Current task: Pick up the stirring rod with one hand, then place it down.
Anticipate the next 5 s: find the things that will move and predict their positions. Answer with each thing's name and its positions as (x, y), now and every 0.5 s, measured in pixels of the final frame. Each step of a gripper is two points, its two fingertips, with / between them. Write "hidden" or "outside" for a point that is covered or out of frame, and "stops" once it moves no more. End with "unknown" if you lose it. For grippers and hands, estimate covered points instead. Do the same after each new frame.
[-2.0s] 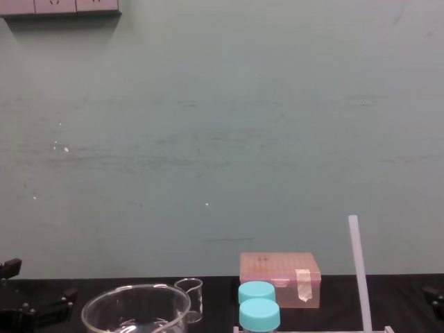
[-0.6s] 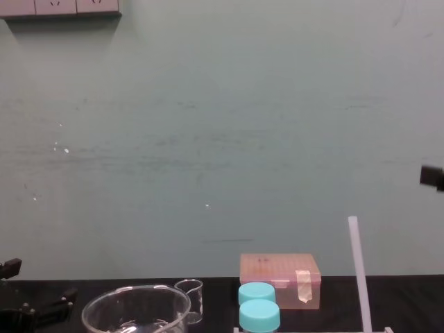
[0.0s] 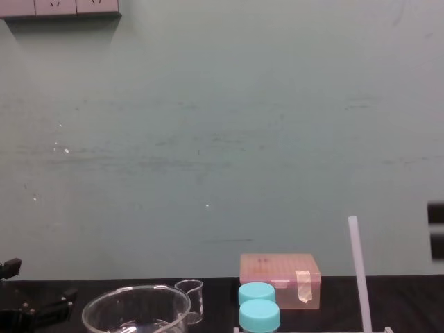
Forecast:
white stirring rod: (365, 308) (365, 308) (365, 308) (365, 308) (365, 308) (365, 308) (365, 308) (365, 308) (366, 307) (370, 283) (379, 230)
right gripper: (433, 246)/(431, 213) (401, 315)/(397, 273) (361, 295)/(363, 256) (345, 290)/(350, 253) (340, 297)/(347, 259) (340, 295)/(346, 264) (341, 290)/(345, 267) (342, 285)/(344, 271) (346, 280)/(347, 274) (351, 254)/(352, 248) (364, 194)/(366, 190)

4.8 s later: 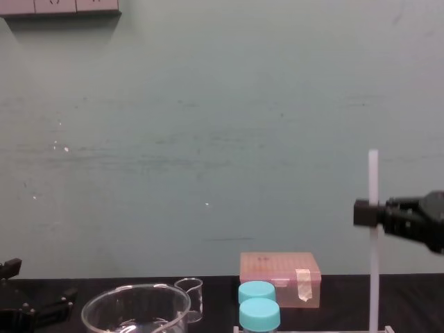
white stirring rod: (375, 249) (386, 201) (392, 188) (394, 197) stops
right gripper: (357, 214)/(359, 210) (373, 163)/(376, 160) (381, 150)/(385, 148) (384, 162)/(388, 160) (385, 165)/(389, 163) stops

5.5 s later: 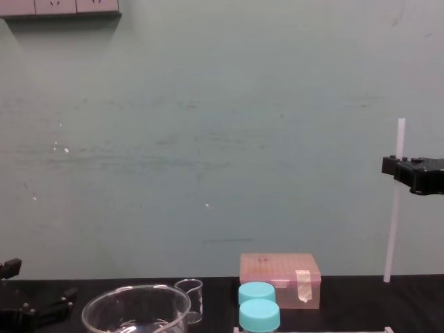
white stirring rod: (395, 200) (396, 187) (402, 161) (406, 171) (398, 211) (391, 248) (388, 274) (384, 289) (380, 297) (377, 300) (376, 300)
right gripper: (385, 166)/(389, 164) (386, 151)/(390, 150) (392, 121)/(395, 119) (393, 125)/(396, 123) (383, 169)/(385, 166) (374, 210)/(376, 207) (370, 239)/(371, 234) (365, 255)/(367, 250) (361, 264)/(362, 258) (358, 268)/(359, 262) (357, 268)/(359, 262)

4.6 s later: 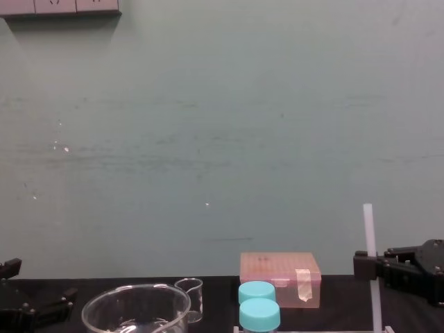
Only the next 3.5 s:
white stirring rod: (376, 300) (376, 300) (369, 302) (376, 303) (382, 303) (388, 303) stops
right gripper: (357, 268)/(359, 262) (357, 268)/(359, 262) (350, 272)/(357, 255) (351, 221)/(365, 208) (353, 171)/(373, 160) (354, 120)/(381, 112) (385, 164)/(416, 154) (409, 198)/(443, 187)

